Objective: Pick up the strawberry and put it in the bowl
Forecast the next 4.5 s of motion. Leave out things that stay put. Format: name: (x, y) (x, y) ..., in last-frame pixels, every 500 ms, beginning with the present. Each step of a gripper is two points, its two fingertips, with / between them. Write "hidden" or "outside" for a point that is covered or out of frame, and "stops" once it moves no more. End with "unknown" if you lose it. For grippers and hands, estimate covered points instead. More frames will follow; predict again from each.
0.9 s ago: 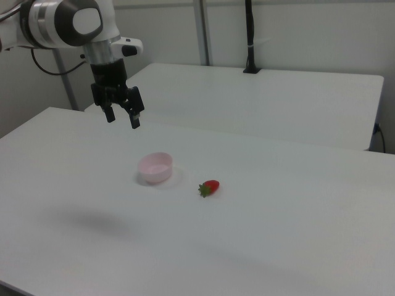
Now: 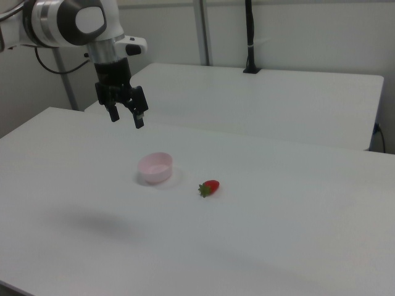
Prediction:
red strawberry: (209, 188) (209, 188) (209, 188) (209, 188) (209, 188) (198, 179) (180, 164) (170, 163) (162, 166) (160, 166)
black robot gripper: (115, 120)/(139, 127) (131, 122)/(155, 129) (156, 139)/(178, 148) (181, 161)/(199, 172) (195, 175)/(210, 185) (191, 173)/(203, 181) (174, 160)/(185, 166) (162, 157)/(174, 163) (151, 159)/(166, 164) (138, 147)/(157, 152)

